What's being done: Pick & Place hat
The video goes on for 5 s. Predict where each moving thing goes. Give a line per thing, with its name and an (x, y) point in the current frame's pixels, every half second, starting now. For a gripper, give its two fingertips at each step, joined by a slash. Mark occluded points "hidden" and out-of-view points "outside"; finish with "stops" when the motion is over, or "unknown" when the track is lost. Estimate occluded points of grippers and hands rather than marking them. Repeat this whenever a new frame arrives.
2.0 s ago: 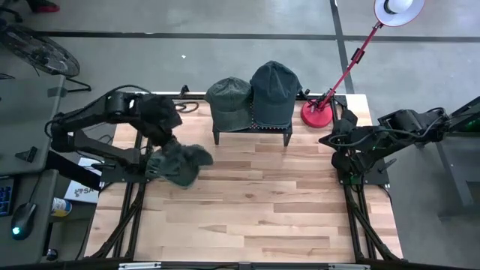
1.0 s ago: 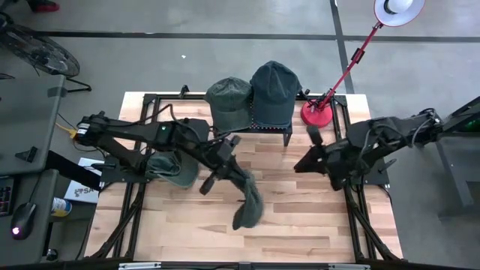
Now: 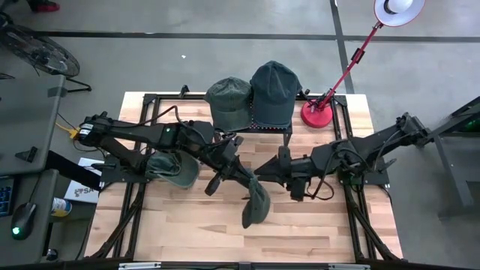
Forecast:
green baseball cap: (255, 200) (256, 202) (254, 202) (253, 196) (253, 192) (257, 193) (260, 195) stops
robot's left gripper: (252, 181)/(252, 181) (256, 183)/(256, 183) (260, 177)/(260, 177) (262, 165)/(262, 168) (258, 154)/(257, 165) (250, 142)/(251, 154) (261, 153)/(263, 164) (265, 157)/(267, 168) (269, 169)/(271, 180) (275, 171)/(275, 182) (276, 172)/(277, 184)
robot's right gripper: (258, 179)/(255, 173) (256, 182)/(253, 178) (257, 184)/(256, 182) (259, 180)/(258, 179) (260, 178)/(260, 176) (262, 155)/(262, 152) (268, 161)/(268, 158) (279, 185)/(278, 182) (280, 193)/(279, 190) (276, 186)/(275, 183) (274, 182)/(273, 179)

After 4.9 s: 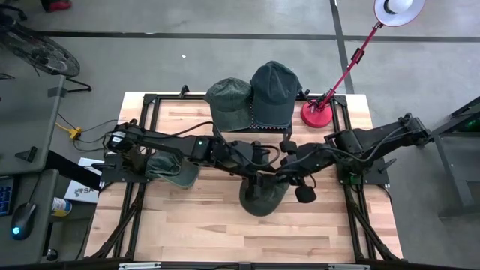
green baseball cap: (263, 193) (262, 189) (263, 190) (263, 187) (265, 180) (268, 173) (260, 168) (244, 151) (227, 113) (229, 104) (231, 96)
robot's left gripper: (276, 172)/(277, 183) (274, 172)/(274, 184) (275, 172)/(276, 183) (274, 175)/(274, 180) (273, 179)/(273, 179) (272, 178)/(272, 178) (270, 169)/(270, 169) (253, 139)/(253, 139) (229, 95)/(229, 95) (228, 70)/(228, 70) (234, 73)/(234, 73)
robot's right gripper: (274, 183)/(274, 180) (272, 179)/(271, 176) (273, 178)/(272, 175) (273, 178)/(272, 175) (274, 180)/(272, 170) (286, 159)/(285, 144) (304, 128)/(308, 114) (306, 124)/(311, 110) (308, 117)/(314, 104) (310, 111)/(318, 99) (311, 107)/(320, 96)

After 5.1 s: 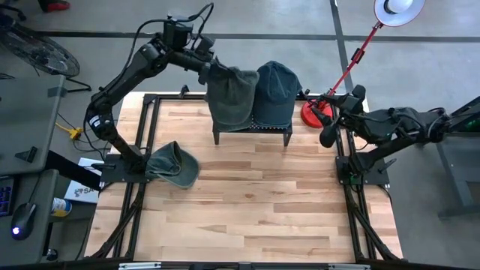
green baseball cap: (231, 94) (231, 90) (233, 101) (241, 133) (237, 125) (234, 113) (228, 106) (225, 102) (227, 104) stops
robot's left gripper: (234, 74)/(234, 74) (235, 75)/(235, 75) (237, 79)/(237, 79) (244, 115)/(244, 115) (243, 113)/(243, 113) (234, 91)/(234, 91) (230, 86)/(230, 86) (226, 86)/(226, 86) (231, 87)/(231, 87) (233, 86)/(233, 86) (234, 85)/(234, 85)
robot's right gripper: (310, 108)/(319, 96) (307, 110)/(316, 98) (306, 113)/(315, 101) (306, 117)/(314, 105) (305, 123)/(312, 109) (305, 122)/(312, 109) (306, 120)/(313, 107) stops

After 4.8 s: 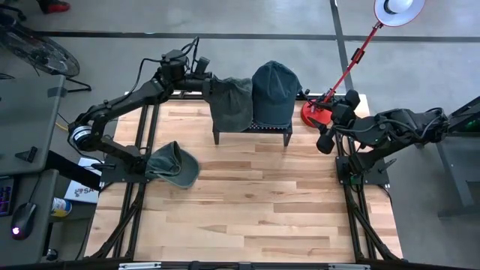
robot's left gripper: (234, 85)/(234, 85) (230, 81)/(230, 81) (230, 81)/(230, 81) (230, 83)/(230, 83) (229, 77)/(230, 79) (225, 65)/(228, 69) (208, 63)/(213, 68) (171, 122)/(177, 127) (168, 168)/(172, 175) (172, 176)/(173, 185) (175, 177)/(175, 185)
robot's right gripper: (307, 117)/(315, 105) (307, 117)/(315, 104) (308, 115)/(316, 103) (308, 115)/(316, 103) (308, 116)/(316, 104) (308, 116)/(316, 104) (308, 116)/(316, 104) (308, 117)/(316, 105) (307, 121)/(314, 108) (305, 127)/(311, 113) (305, 129)/(310, 115)

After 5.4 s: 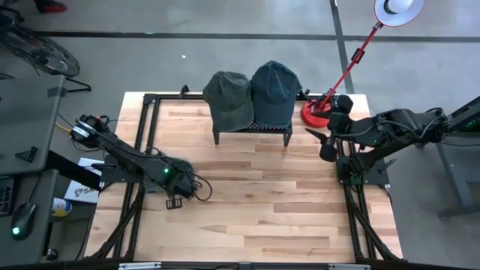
green baseball cap: (169, 175) (210, 191) (237, 152) (252, 126) (250, 117) (248, 109) (247, 110) (250, 111) (249, 111) (247, 104) (283, 126)
robot's left gripper: (175, 188)/(175, 189) (212, 195)/(212, 196) (234, 174)/(234, 174) (229, 148)/(230, 149) (228, 148)/(228, 148) (226, 147)/(227, 148) (226, 143)/(227, 144) (227, 145)/(227, 145) (227, 139)/(228, 140) (224, 129)/(227, 136) (207, 130)/(211, 137)
robot's right gripper: (305, 129)/(310, 115) (304, 137)/(307, 123) (299, 142)/(300, 128) (299, 129)/(299, 116) (280, 126)/(278, 110) (277, 131)/(270, 113) (279, 131)/(273, 120) (280, 136)/(274, 123) (277, 131)/(277, 130) (285, 120)/(284, 118) (289, 117)/(289, 116)

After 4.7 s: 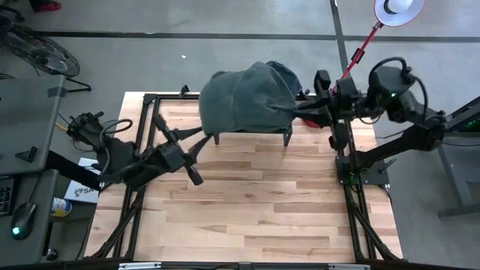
green baseball cap: (247, 100) (307, 143) (287, 161) (270, 175) (266, 172) (262, 170) (258, 168) (257, 166) (256, 165) (255, 165) (254, 158)
robot's left gripper: (211, 127)/(215, 134) (220, 132)/(223, 139) (245, 134)/(245, 145) (259, 138)/(255, 154) (262, 144)/(257, 160) (264, 156)/(256, 171) (261, 161)/(256, 171) (261, 158)/(258, 166) (264, 153)/(262, 162) (261, 157)/(260, 162) (260, 160)/(260, 160)
robot's right gripper: (290, 112)/(290, 111) (284, 130)/(283, 129) (268, 152)/(267, 151) (265, 160)/(264, 158) (265, 166)/(264, 165) (265, 166)/(264, 165) (263, 161)/(263, 160) (261, 156)/(261, 155) (257, 151)/(256, 150) (260, 152)/(260, 151) (258, 145)/(257, 139)

